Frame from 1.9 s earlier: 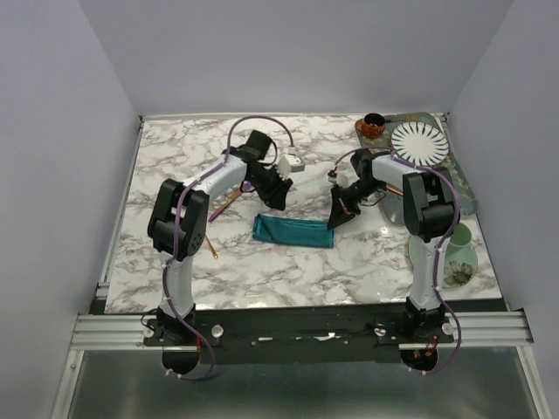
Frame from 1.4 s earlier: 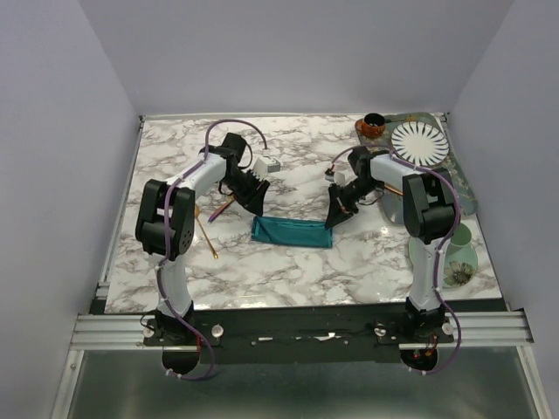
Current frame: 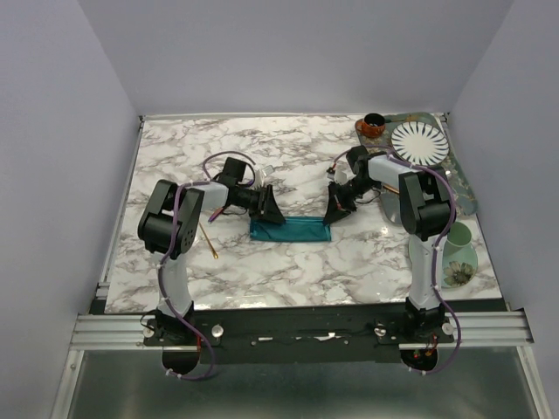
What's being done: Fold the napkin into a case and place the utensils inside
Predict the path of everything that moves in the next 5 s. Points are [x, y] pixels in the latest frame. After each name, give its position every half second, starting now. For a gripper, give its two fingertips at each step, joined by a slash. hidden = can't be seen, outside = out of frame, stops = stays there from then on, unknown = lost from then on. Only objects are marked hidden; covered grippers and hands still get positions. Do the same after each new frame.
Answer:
teal napkin: [290, 229] [289, 228] [289, 227] [289, 226] [290, 230] [293, 238] [293, 240] [292, 239] [292, 239] [289, 241] [286, 242]
robot's left gripper: [281, 222]/[285, 220] [279, 221]/[283, 220] [310, 233]/[314, 232] [297, 230]/[301, 228] [276, 219]/[281, 217] [277, 237]/[282, 236] [304, 215]/[310, 220] [316, 221]/[320, 224] [320, 230]/[321, 230] [315, 236]/[315, 236] [313, 234]/[313, 234]

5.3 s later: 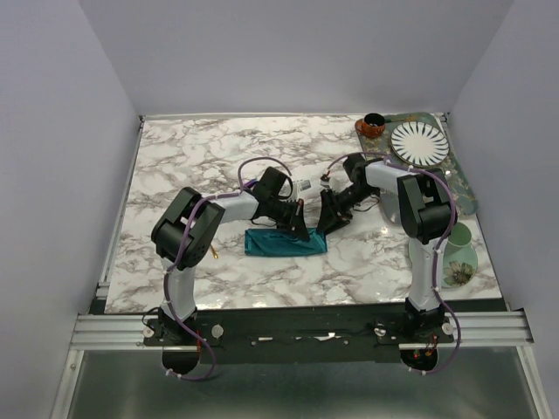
robot's left gripper: [309, 238]/[309, 238] [303, 244]/[303, 244] [303, 245]/[303, 245] [302, 245]/[302, 245] [302, 244]/[302, 244] [301, 244]/[301, 244] [300, 244]/[300, 244] [305, 233]/[305, 233] [306, 233]/[306, 233] [289, 219]/[295, 218] [294, 225]/[295, 225]
robot's right gripper: [318, 232]/[324, 234] [317, 233]/[324, 234] [321, 226]/[321, 226] [312, 230]/[314, 229] stops

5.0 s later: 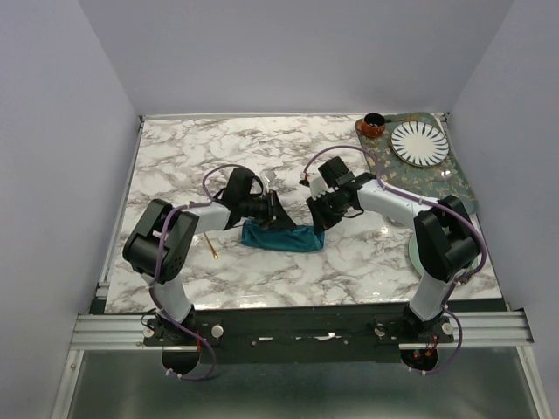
teal napkin: [283, 237] [283, 237] [283, 237] [283, 237] [284, 237] [285, 237] [287, 236] [290, 234] [291, 232] [293, 228] [293, 225]
robot's left gripper: [295, 226]/[296, 225] [304, 233]/[304, 232] [304, 233]/[305, 232] [306, 233]/[306, 233] [316, 231]/[316, 231] [318, 234]/[318, 234] [304, 221]/[306, 221] [303, 232]/[304, 232] [311, 226]/[312, 226] [280, 206]/[284, 205] [261, 216]/[263, 217]
robot's right gripper: [315, 233]/[316, 232] [313, 231]/[317, 229] [315, 231]/[315, 231] [315, 229]/[315, 229] [315, 231]/[315, 231] [317, 235]/[317, 235] [318, 235]/[318, 235] [318, 236]/[318, 236] [318, 238]/[318, 238] [311, 234]/[320, 227] [286, 208]/[294, 202]

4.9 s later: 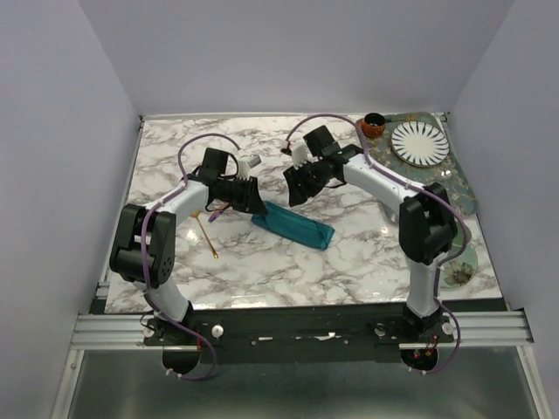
teal napkin: [293, 225] [293, 225] [293, 226] [291, 229] [290, 231] [290, 229] [290, 229] [290, 228] [294, 220] [300, 201] [301, 186]
robot's left gripper: [264, 211]/[267, 212] [258, 218]/[258, 218] [271, 224]/[271, 224] [275, 224]/[275, 224] [276, 225]/[276, 225] [272, 204]/[273, 205] [254, 198]/[256, 200] [252, 201]/[254, 203] [250, 201]/[252, 203] [247, 200]/[249, 201] [245, 199]/[247, 200]
robot's right gripper: [290, 206]/[298, 199] [288, 212]/[292, 209] [291, 214]/[293, 214] [289, 216]/[290, 216] [292, 214]/[297, 213] [295, 212]/[305, 208] [291, 224]/[300, 219] [294, 223]/[296, 222] [298, 221]/[298, 221] [306, 196]/[306, 196] [303, 186]/[303, 186]

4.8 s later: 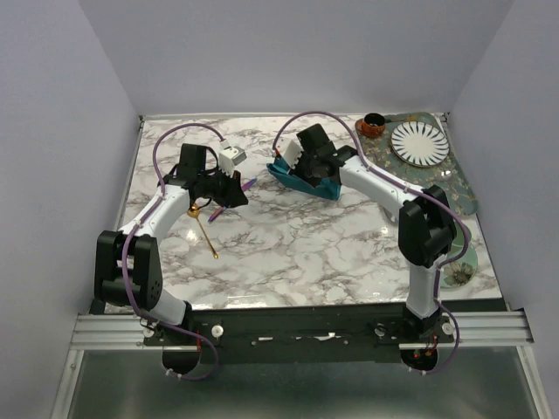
teal napkin: [304, 181] [295, 197] [292, 212] [290, 213] [290, 216] [291, 219] [292, 219] [297, 218] [291, 223] stops
robot's left gripper: [245, 199]/[247, 200] [242, 199]/[244, 200] [232, 200]/[236, 202] [243, 186]/[245, 187] [257, 202]/[258, 203] [251, 213]/[253, 215] [247, 206]/[250, 208] [266, 200]/[268, 202] [277, 192]/[280, 195] [241, 166]/[247, 168] [220, 189]/[227, 193]
robot's right gripper: [304, 180]/[304, 180] [298, 198]/[298, 198] [288, 229]/[292, 215] [300, 221]/[308, 208] [315, 234]/[320, 226] [309, 251]/[316, 242] [311, 214]/[324, 204] [314, 240]/[325, 232] [302, 261]/[312, 253] [306, 243]/[317, 235] [327, 219]/[343, 210]

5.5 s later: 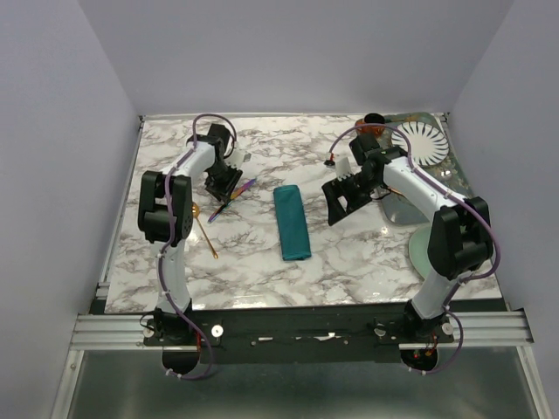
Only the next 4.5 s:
teal napkin: [292, 223] [292, 223] [292, 223] [292, 223] [292, 223] [292, 223] [292, 227] [291, 230] stops
iridescent knife: [232, 200] [230, 200] [235, 196] [265, 180] [275, 188] [280, 197] [280, 205] [277, 210] [276, 214] [276, 216]
robot's left gripper: [220, 200]/[227, 203] [226, 203]/[229, 204] [234, 200]/[234, 200] [270, 182]/[270, 182] [279, 189]/[279, 189] [283, 197]/[283, 197] [282, 211]/[282, 211] [277, 221]/[277, 221] stops
robot's right gripper: [330, 223]/[346, 214] [326, 220]/[342, 212] [323, 223]/[340, 216] [326, 232]/[343, 226] [329, 231]/[347, 224] [329, 231]/[347, 224] [329, 230]/[347, 223] [329, 230]/[347, 223] [332, 241]/[340, 234] [305, 279]/[304, 273]

